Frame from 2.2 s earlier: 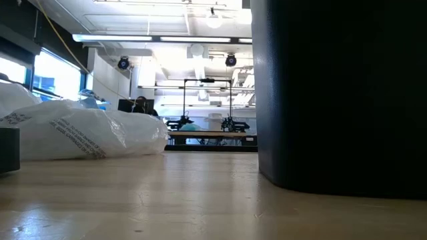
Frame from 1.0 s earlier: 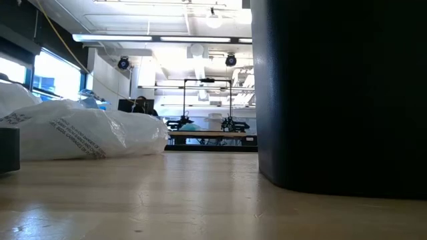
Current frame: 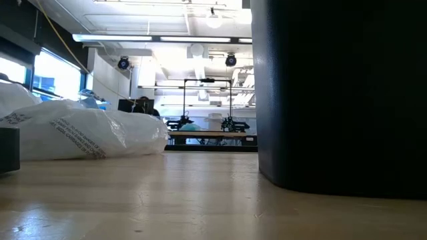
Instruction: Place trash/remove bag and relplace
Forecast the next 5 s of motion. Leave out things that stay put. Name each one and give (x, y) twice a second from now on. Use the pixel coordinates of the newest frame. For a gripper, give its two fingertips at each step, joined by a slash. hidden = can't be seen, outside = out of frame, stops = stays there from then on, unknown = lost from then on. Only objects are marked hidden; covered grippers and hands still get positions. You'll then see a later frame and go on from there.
white plastic bag: (75, 128) (75, 128) (75, 128) (75, 128) (75, 128) (75, 128) (75, 128) (74, 129) (73, 130) (132, 89) hidden
light blue trash bag: hidden (246, 12) (220, 71) (266, 48) (267, 89) (244, 122) (239, 128) stops
robot's left gripper: outside outside outside outside outside outside (148, 88)/(151, 88) (152, 121)/(154, 122) (148, 139)/(148, 139) (179, 30)/(179, 30) outside
robot's right gripper: outside outside (240, 7)/(240, 7) (267, 29)/(269, 30) (279, 26)/(284, 28) (293, 5)/(295, 16) outside outside outside outside outside

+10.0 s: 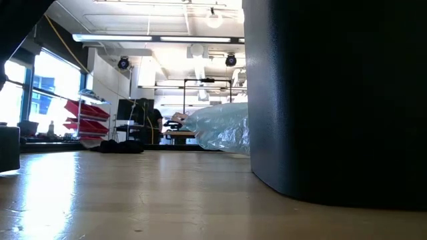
black trash bin: (340, 99) (340, 99) (340, 99) (340, 99) (340, 99) (340, 99) (341, 99) (345, 100) (351, 102) stops

